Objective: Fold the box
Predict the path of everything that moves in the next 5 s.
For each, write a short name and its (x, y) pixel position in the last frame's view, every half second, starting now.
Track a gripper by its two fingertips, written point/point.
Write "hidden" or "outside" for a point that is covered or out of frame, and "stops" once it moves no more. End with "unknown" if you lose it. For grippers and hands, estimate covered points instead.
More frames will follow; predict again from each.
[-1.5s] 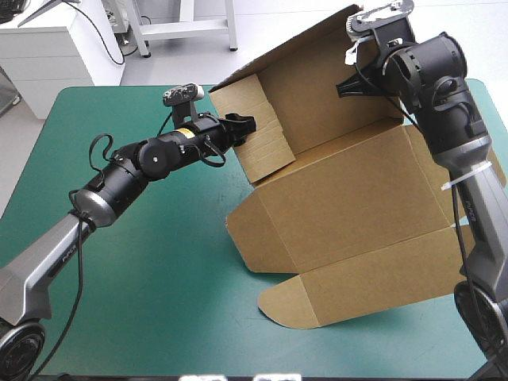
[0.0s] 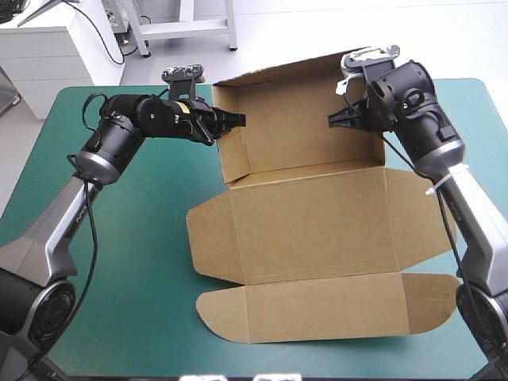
brown cardboard box: (317, 203) (295, 256) (291, 265) (292, 264) (292, 262) (292, 261) (292, 261) (296, 260) (304, 259) (384, 218) (449, 217)
left gripper: (228, 133)/(233, 131) (217, 172)/(222, 173) (217, 185)/(223, 186) (216, 189)/(232, 191) (212, 171)/(240, 173) (191, 175)/(218, 183) (152, 214)/(177, 237) (134, 256)/(151, 289) (122, 288)/(135, 333) (120, 290)/(132, 337) (121, 285)/(133, 334)
right gripper: (368, 131)/(374, 130) (353, 184)/(358, 184) (350, 199)/(356, 199) (345, 198)/(362, 196) (343, 174)/(371, 172) (345, 168)/(373, 166) (344, 188)/(370, 185) (346, 194)/(368, 191) (355, 190)/(363, 189) (392, 151)/(398, 150) outside

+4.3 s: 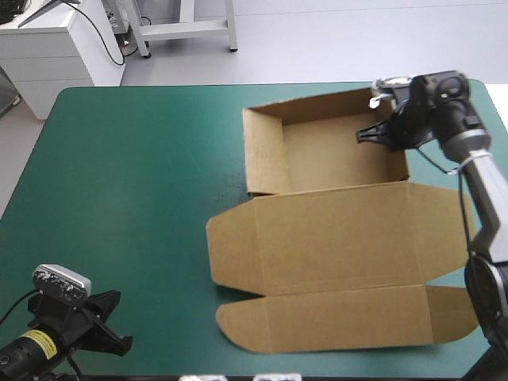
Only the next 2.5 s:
brown cardboard box: (340, 223) (453, 212) (441, 226) stops
left gripper: (120, 292)/(132, 339) (121, 286)/(133, 334) (121, 284)/(133, 333) (121, 285)/(133, 335) (122, 286)/(133, 337) (117, 301)/(124, 362)
right gripper: (392, 151)/(398, 150) outside outside outside (441, 225)/(419, 284) (467, 286)/(436, 350)

